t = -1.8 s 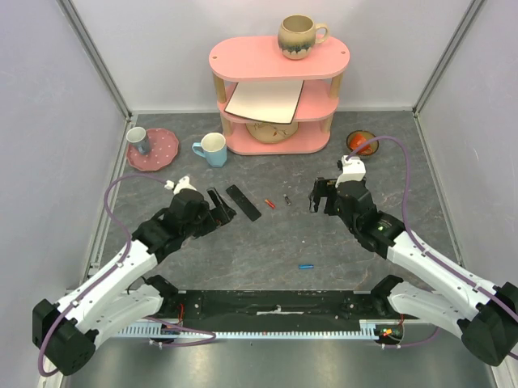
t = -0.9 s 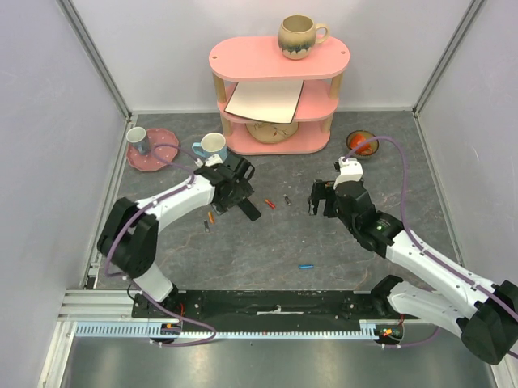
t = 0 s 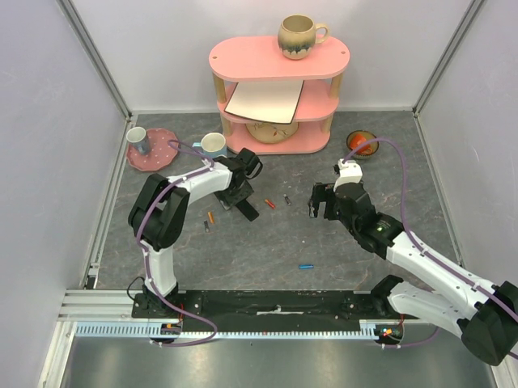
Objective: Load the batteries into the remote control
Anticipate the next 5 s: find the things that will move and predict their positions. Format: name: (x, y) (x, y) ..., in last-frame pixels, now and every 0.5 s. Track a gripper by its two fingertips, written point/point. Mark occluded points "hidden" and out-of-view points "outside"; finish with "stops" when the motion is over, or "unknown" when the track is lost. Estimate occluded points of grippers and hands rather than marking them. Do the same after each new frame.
black remote control: (241, 202) (239, 202) (246, 202) (249, 196) (250, 190) (252, 188) (253, 188) (260, 192) stops
black battery cover: (252, 213) (249, 214) (251, 219) (254, 216) (257, 210) (258, 207) (260, 206) (270, 209) stops
robot's left gripper: (229, 207)/(243, 198) (234, 201)/(239, 198) (241, 196)/(247, 193) (243, 187)/(246, 188) (249, 184)/(252, 185) (252, 183)/(253, 184) (253, 182)/(255, 185) (245, 181)/(255, 180) (253, 194)/(265, 191) (261, 189)/(265, 188) (264, 191)/(268, 191)
robot's right gripper: (310, 201)/(336, 199) (310, 201)/(336, 199) (295, 200)/(319, 196) (266, 205)/(276, 200) (257, 211)/(262, 203) (255, 211)/(259, 205) (256, 214)/(258, 210) (264, 214)/(271, 207) (264, 213)/(273, 205) stops

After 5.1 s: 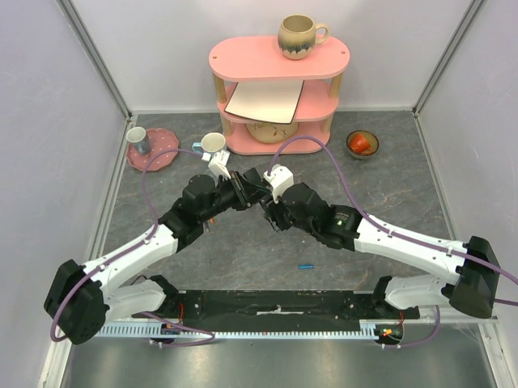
black remote control: (261, 194) (256, 196) (249, 193) (241, 191) (241, 191) (241, 191) (240, 191) (240, 191) (241, 193) (247, 195) (253, 196)
black battery cover: (269, 212) (265, 213) (261, 209) (256, 204) (256, 204) (256, 205) (256, 205) (255, 205) (256, 207) (260, 211) (265, 213)
robot's left gripper: (267, 190)/(268, 190) (259, 192)/(260, 192) (247, 188)/(248, 188) (247, 184)/(247, 184) (247, 185)/(248, 185) (247, 185)/(247, 185) (246, 185)/(247, 185) (245, 184)/(246, 184) (245, 185)/(246, 185) (254, 188)/(254, 188) (261, 192)/(261, 191)
robot's right gripper: (266, 214)/(275, 206) (264, 215)/(285, 200) (269, 207)/(289, 205) (253, 204)/(265, 203) (252, 203)/(263, 203) (252, 200)/(258, 201) (253, 200)/(258, 201) (253, 200)/(257, 201) (251, 202)/(264, 203) (261, 205)/(283, 191) (267, 221)/(287, 204)

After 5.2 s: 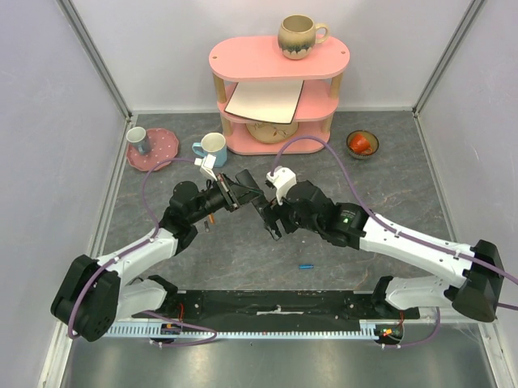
black remote control: (255, 196) (255, 196) (254, 195) (248, 193) (242, 207) (239, 219) (236, 227) stops
black battery cover: (266, 213) (265, 213) (268, 214) (279, 215) hidden hidden hidden hidden (325, 199) stops
robot's left gripper: (261, 192)/(262, 191) (262, 192)/(262, 192) (261, 192)/(262, 191) (254, 186)/(255, 186) (248, 206)/(249, 206) (242, 222)/(242, 222) (242, 224)/(242, 224) stops
robot's right gripper: (265, 224)/(284, 208) (264, 224)/(277, 212) (266, 222)/(275, 213) (279, 213)/(289, 205) (318, 202)/(329, 199) (320, 205)/(332, 201) (314, 203)/(334, 198) (300, 252)/(321, 242) (293, 268)/(315, 260) (295, 266)/(314, 261) (297, 266)/(311, 263)

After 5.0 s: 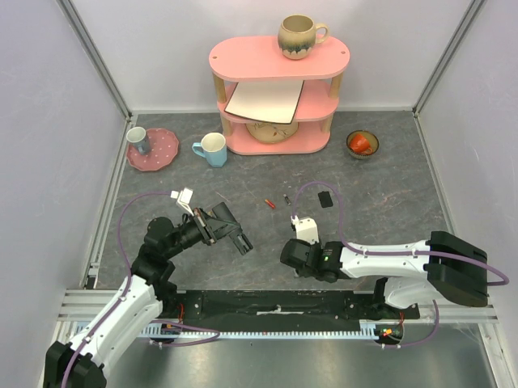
black remote control: (232, 229) (232, 229) (233, 231) (235, 234) (239, 236) (237, 237) (237, 238) (237, 239) (235, 238) (232, 234) (231, 233)
robot's left gripper: (238, 224)/(238, 224) (238, 224)/(238, 224) (238, 226)/(238, 225) (240, 229)/(241, 229) (245, 233)/(245, 233) (244, 233)/(244, 234) (244, 234)/(244, 234) (243, 235)/(244, 235) (241, 233)/(241, 233) (237, 228)/(237, 228) (236, 228)/(236, 228)
robot's right gripper: (297, 266)/(311, 263) (296, 268)/(311, 264) (299, 265)/(311, 262) (297, 231)/(308, 226) (289, 226)/(299, 220) (288, 225)/(297, 219) (290, 229)/(299, 221) (284, 231)/(300, 219) (286, 211)/(301, 211) (295, 222)/(303, 225) (296, 220)/(302, 223)

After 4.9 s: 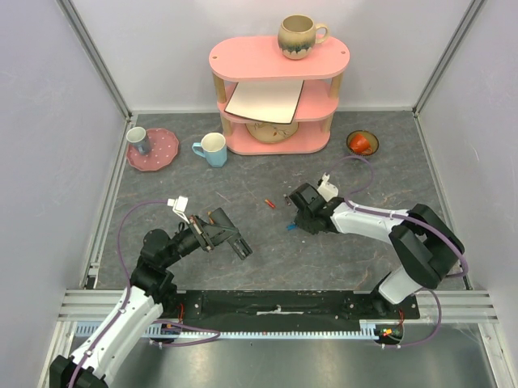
black remote control: (231, 234) (231, 233) (231, 233) (231, 233) (231, 233) (232, 233) (240, 223) (249, 210) stops
blue battery: (293, 226) (292, 226) (291, 226) (292, 227) (293, 225) (303, 222) (289, 223) (266, 226) (261, 227) hidden hidden
robot's left gripper: (236, 228)/(236, 228) (236, 228)/(236, 228) (236, 227)/(236, 227) (236, 228)/(236, 228) (236, 228)/(236, 228) (237, 229)/(237, 229) (246, 217)/(247, 217) (257, 204)/(257, 204) stops
robot's right gripper: (297, 222)/(303, 225) (293, 218)/(300, 222) (292, 220)/(300, 224) (295, 223)/(298, 224) (292, 218)/(295, 218) (303, 222)/(303, 222) (287, 204)/(287, 204) (262, 219)/(262, 219) (256, 214)/(256, 214) stops

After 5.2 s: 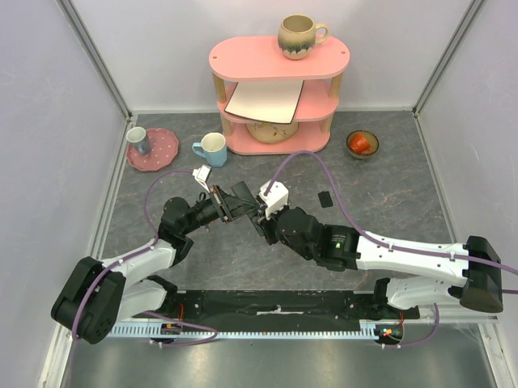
robot's right gripper: (256, 217)/(256, 217) (256, 219)/(257, 219) (254, 221)/(260, 217) (251, 219)/(266, 210) (265, 198)/(286, 193) (256, 213)/(272, 213) (252, 212)/(266, 215) (253, 213)/(266, 217) (254, 213)/(265, 217) (253, 214)/(262, 218) (250, 218)/(257, 220)

